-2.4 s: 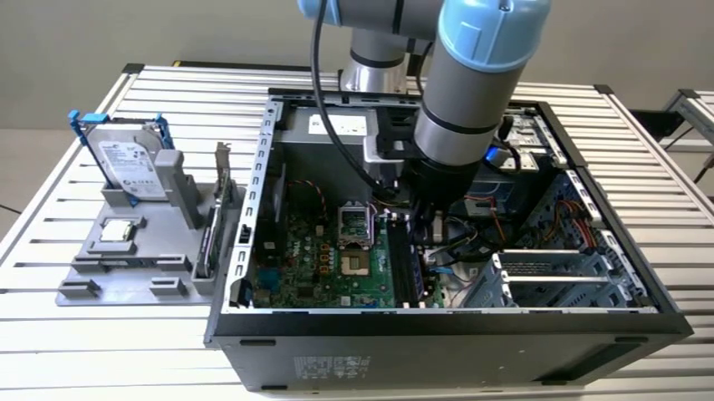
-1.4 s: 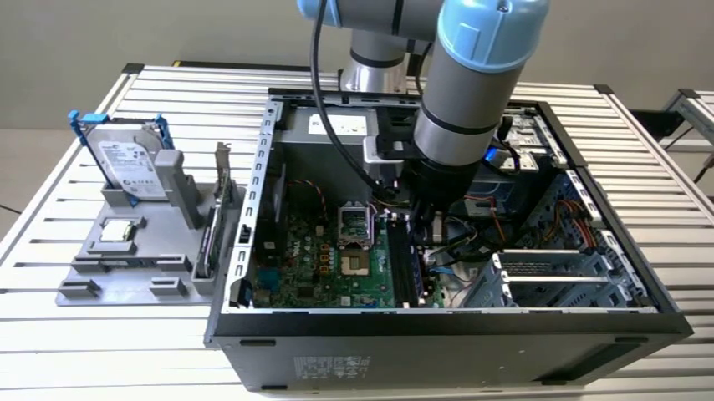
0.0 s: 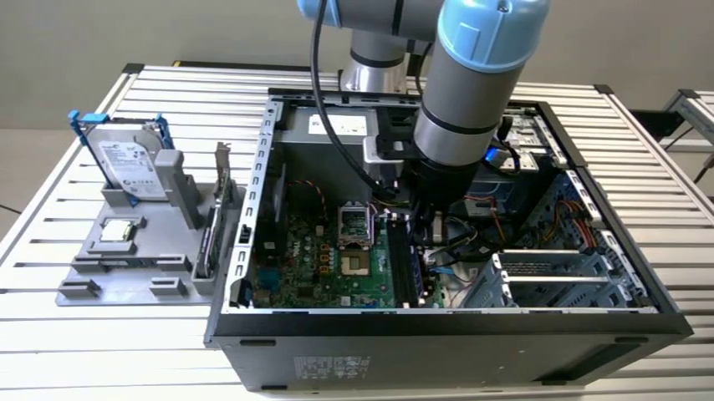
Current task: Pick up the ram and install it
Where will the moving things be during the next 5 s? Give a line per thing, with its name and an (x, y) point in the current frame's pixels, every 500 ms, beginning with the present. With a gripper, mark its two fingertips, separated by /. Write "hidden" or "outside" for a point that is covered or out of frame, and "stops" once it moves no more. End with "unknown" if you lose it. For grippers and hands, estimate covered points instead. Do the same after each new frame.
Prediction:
gripper: (416, 244)/(416, 244) (416, 244)/(416, 244) (416, 243)/(416, 243) (417, 240)/(417, 240) (418, 237)/(418, 237) (420, 233)/(420, 233) (421, 229)/(421, 229) (422, 226)/(422, 226) (423, 223)/(423, 223) (424, 219)/(424, 219) (426, 216)/(426, 216)

